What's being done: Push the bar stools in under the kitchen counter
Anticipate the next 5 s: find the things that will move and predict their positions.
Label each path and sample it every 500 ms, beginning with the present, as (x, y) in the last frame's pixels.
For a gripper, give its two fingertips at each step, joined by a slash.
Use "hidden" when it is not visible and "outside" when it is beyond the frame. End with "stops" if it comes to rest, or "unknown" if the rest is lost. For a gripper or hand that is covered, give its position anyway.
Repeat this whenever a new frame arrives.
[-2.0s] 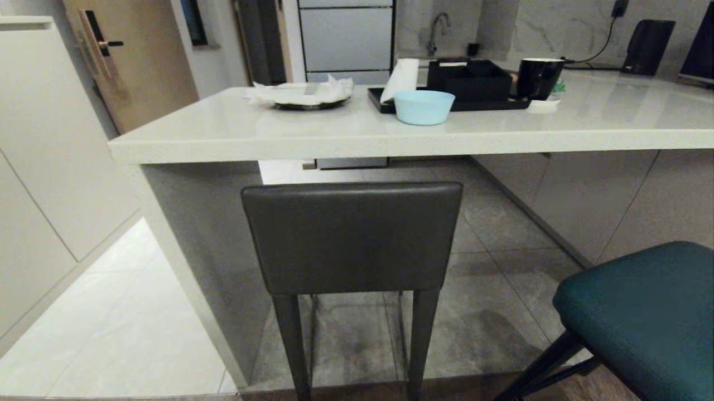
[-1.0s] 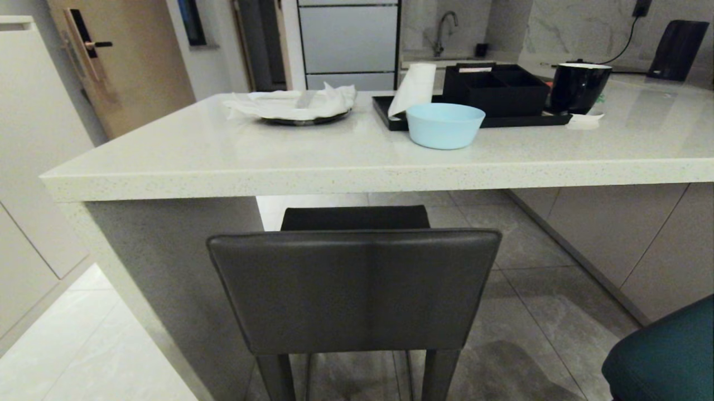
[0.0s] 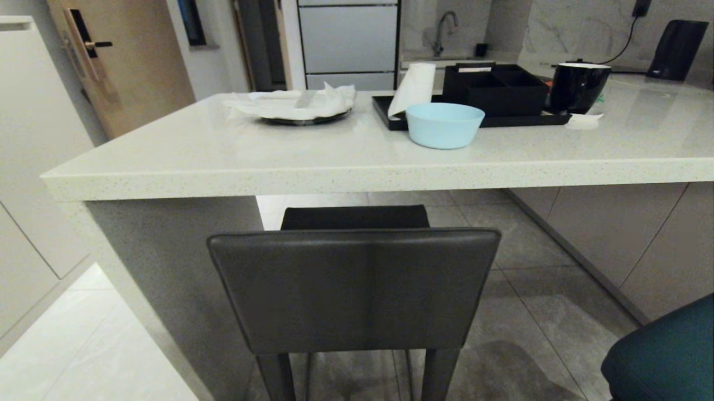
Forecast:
left gripper: outside outside outside outside (113, 317)/(148, 370) (134, 307)/(144, 361) (175, 297)/(173, 345) (214, 287)/(217, 324) (235, 275)/(242, 304) (242, 278)/(253, 303) (250, 282)/(264, 313)
right gripper: outside outside outside outside (704, 317)/(671, 359) (618, 309)/(603, 351) (540, 295)/(536, 334) (497, 282)/(492, 316) (471, 276)/(466, 308) (461, 277)/(454, 311) (460, 278)/(452, 314)

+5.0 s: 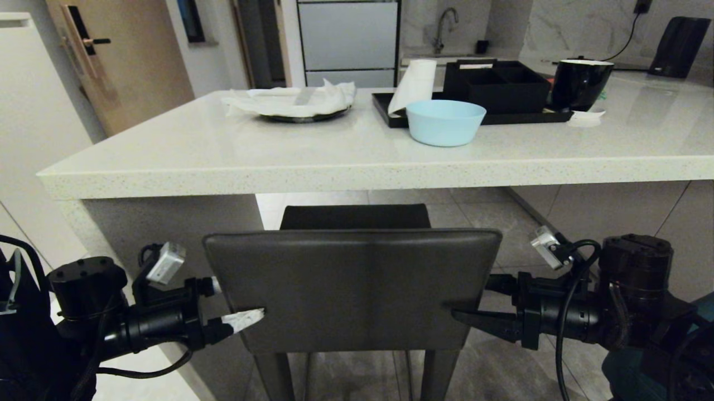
teal padded bar stool: (669, 359) (669, 359) (658, 346) (640, 326) (622, 306) (611, 290) (599, 275) stops
left gripper: (250, 282)/(264, 313) (250, 283)/(265, 313) (251, 280)/(267, 311) (252, 278)/(267, 311) (251, 277)/(267, 310) (250, 276)/(270, 308) (250, 274)/(272, 306) (252, 271)/(275, 302) (254, 261)/(276, 289) (248, 250)/(269, 276) (239, 254)/(260, 278)
right gripper: (460, 278)/(452, 314) (459, 281)/(451, 315) (459, 282)/(449, 318) (457, 282)/(449, 317) (456, 281)/(450, 316) (457, 283)/(451, 318) (457, 285)/(452, 320) (458, 286)/(452, 322) (461, 290)/(455, 331) (461, 304)/(457, 354) (463, 306)/(461, 360)

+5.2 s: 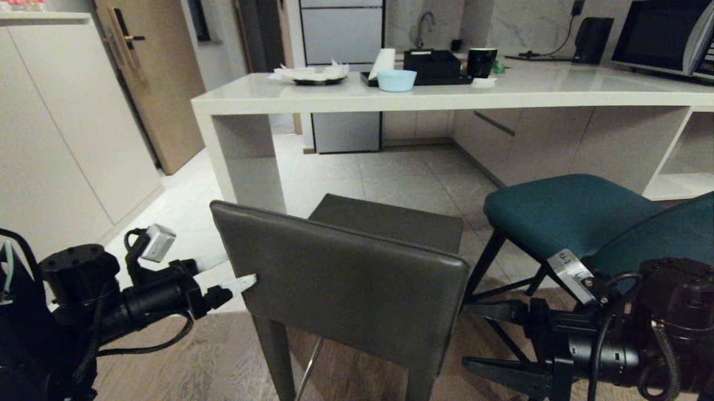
left gripper: (235, 255)/(257, 278) (196, 249)/(226, 268) (128, 207)/(185, 211) (70, 231)/(149, 231) (7, 243)/(98, 244) outside outside outside outside outside outside
right gripper: (464, 307)/(463, 362) (511, 269)/(496, 309) (623, 206)/(570, 217) (692, 225)/(619, 226) outside outside outside outside outside outside outside

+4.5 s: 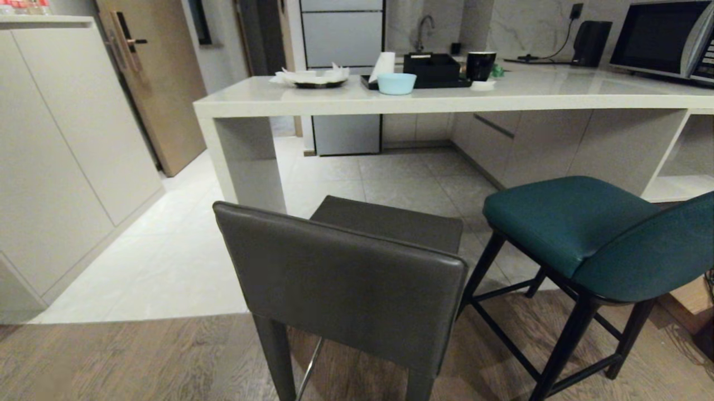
dark gray leather bar stool: (345, 297) (345, 297) (345, 294) (345, 285) (344, 282) (332, 283) (296, 285) (260, 285) (223, 287) (191, 287) (171, 287)
teal padded bar stool: (596, 271) (596, 271) (593, 268) (587, 261) (586, 259) (582, 259) (559, 257) (532, 255) (501, 255) (466, 256) (437, 257)

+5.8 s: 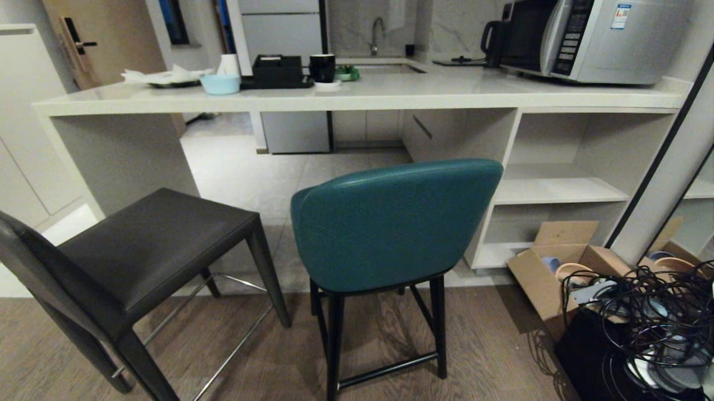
dark gray leather bar stool: (138, 287) (130, 296) (119, 310) stops
teal padded bar stool: (390, 257) (395, 270) (408, 291) (409, 294) (409, 294) (409, 294) (409, 294) (408, 294) (401, 292) stops
left gripper: outside outside outside outside (13, 336)/(22, 343) (133, 273)/(140, 278) (224, 261)/(230, 266) (265, 273)/(271, 277) (261, 260)/(269, 264) (260, 257)/(268, 261) (249, 268)/(256, 272)
right gripper: outside outside outside outside outside (595, 231)/(590, 234) (557, 233)/(553, 237) (523, 238)/(519, 242) (514, 248)/(510, 253) (519, 232)/(515, 236) (553, 235)/(549, 238)

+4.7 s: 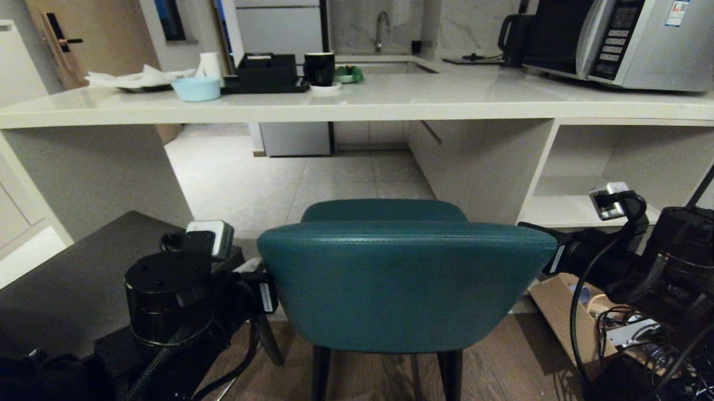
teal padded bar stool: (400, 290) (400, 290) (402, 289) (407, 285) (410, 280) (399, 274) stops
left gripper: (261, 257)/(269, 262) (250, 270)/(257, 274) (267, 267)/(274, 271) (278, 260)/(286, 264) (298, 271)/(306, 275) (311, 281)/(318, 285) (292, 269)/(300, 274) (282, 278)/(290, 282) (265, 265)/(271, 268) (283, 245)/(290, 249) (296, 231)/(303, 235)
right gripper: (522, 223)/(518, 226) (560, 244)/(556, 247) (557, 270)/(552, 273) (536, 274)/(531, 277) (524, 257)/(520, 261) (505, 255)/(501, 259) (504, 266)/(500, 269) (506, 261)/(502, 265) (518, 230)/(514, 233) (506, 224)/(502, 228) (498, 221)/(493, 225)

